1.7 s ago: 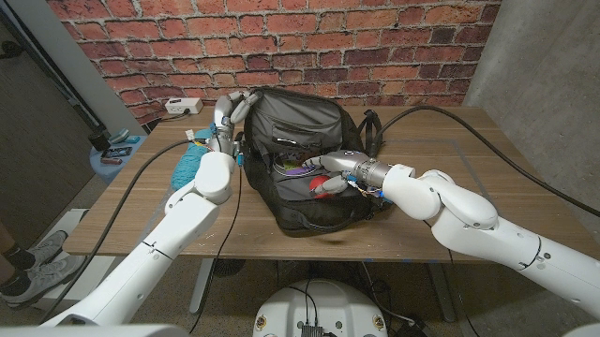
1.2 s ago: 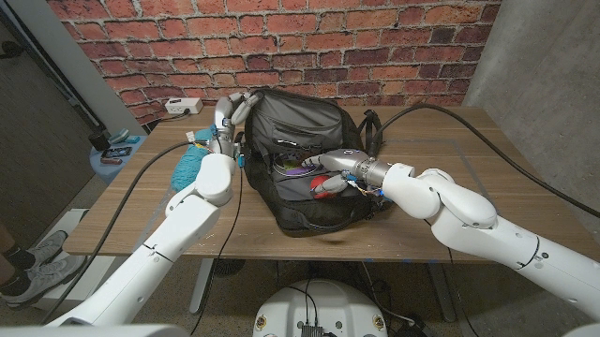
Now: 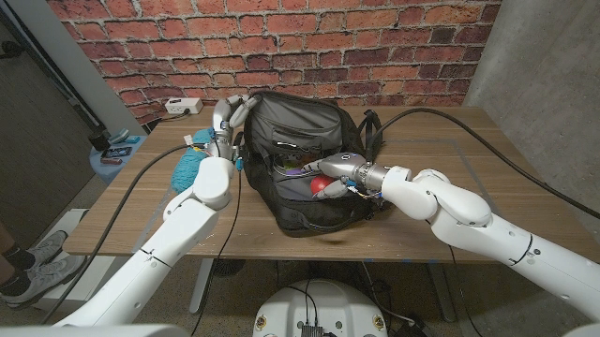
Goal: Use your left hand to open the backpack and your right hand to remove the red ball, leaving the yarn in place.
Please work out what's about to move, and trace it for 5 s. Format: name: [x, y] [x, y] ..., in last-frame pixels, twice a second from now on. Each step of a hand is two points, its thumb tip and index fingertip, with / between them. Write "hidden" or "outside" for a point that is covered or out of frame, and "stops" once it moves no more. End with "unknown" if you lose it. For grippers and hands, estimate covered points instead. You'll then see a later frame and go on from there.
right robot hand: [314, 197]/[302, 170] [316, 199]/[305, 173] [318, 201]/[307, 175] [321, 203]/[309, 176] [325, 204]/[313, 178] [328, 203]/[316, 179] [327, 204]/[315, 179] [325, 203]/[313, 178] [321, 200]/[310, 174] stops

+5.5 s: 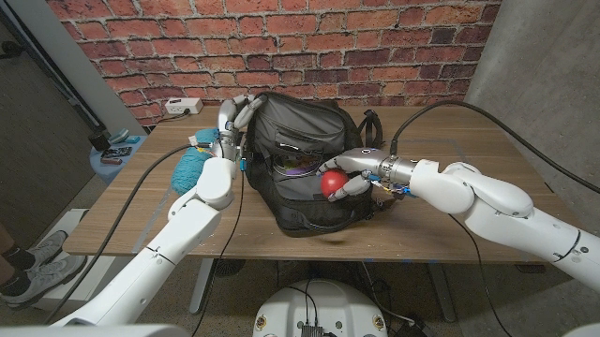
red ball: [335, 183] [344, 182] [353, 178] [360, 175] [367, 172] [376, 169] [386, 165] [390, 158] [386, 156] [382, 154] [379, 153]
left robot hand: [262, 99]/[261, 95] [263, 99]/[262, 95] [265, 100]/[263, 96] [266, 101]/[265, 96] [269, 102]/[266, 97] [274, 104]/[271, 99] [281, 106]/[277, 101] [290, 112]/[283, 108] [288, 117]/[282, 112] [286, 121]/[281, 116] [284, 125]/[280, 121]
right robot hand: [330, 198]/[318, 173] [337, 196]/[327, 170] [346, 192]/[336, 167] [353, 189]/[344, 163] [360, 187]/[352, 160] [369, 182]/[361, 157] [379, 177]/[371, 153] [382, 170]/[375, 147] [378, 169]/[372, 145] [375, 167]/[368, 143] [371, 165]/[365, 141]

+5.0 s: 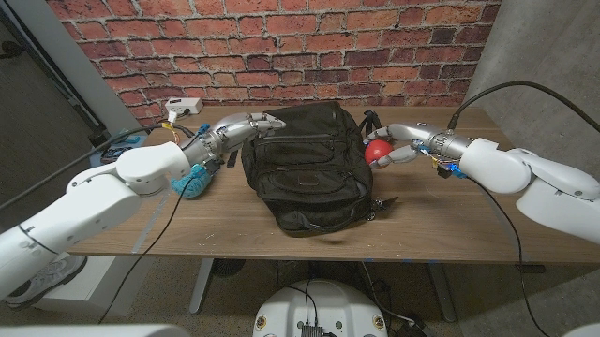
red ball: [379, 153] [375, 149] [374, 142] [378, 133] [382, 124] [386, 119] [393, 117] [400, 120] [407, 122] [414, 124] [417, 126]
left robot hand: [284, 125]/[280, 121] [277, 123]/[276, 119] [265, 116]/[270, 112] [259, 112]/[265, 105] [258, 109]/[264, 100] [254, 112]/[260, 99] [246, 122]/[249, 105] [235, 123]/[233, 107] [224, 124]/[217, 110] [214, 124]/[201, 112] [208, 122]/[196, 111]
right robot hand: [371, 165]/[365, 141] [367, 161]/[361, 138] [366, 153]/[360, 130] [369, 143]/[364, 121] [372, 134]/[369, 112] [376, 128]/[376, 107] [382, 125]/[384, 105] [389, 127]/[392, 107] [396, 129]/[400, 110] [403, 130]/[408, 112] [405, 131]/[409, 114]

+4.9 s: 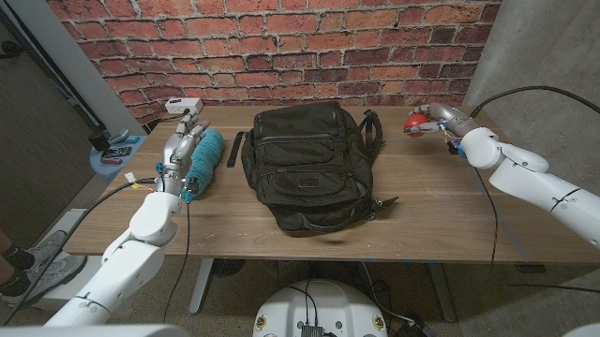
red ball: [416, 125] [418, 128] [419, 134] [420, 138] [421, 141] [421, 143] [420, 144] [417, 146] [415, 148] stops
right robot hand: [405, 131]/[409, 113] [406, 133]/[412, 116] [407, 138]/[413, 122] [409, 141]/[414, 125] [410, 145]/[416, 129] [410, 147]/[417, 130] [409, 148]/[416, 131] [407, 148]/[415, 132] stops

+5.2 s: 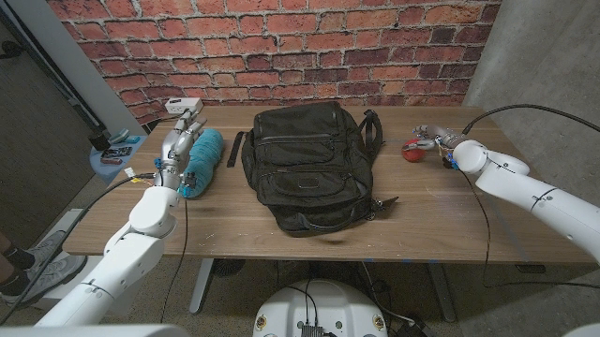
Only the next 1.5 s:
right robot hand: [402, 147]/[413, 130] [399, 144]/[410, 128] [395, 140]/[408, 125] [393, 132]/[406, 121]

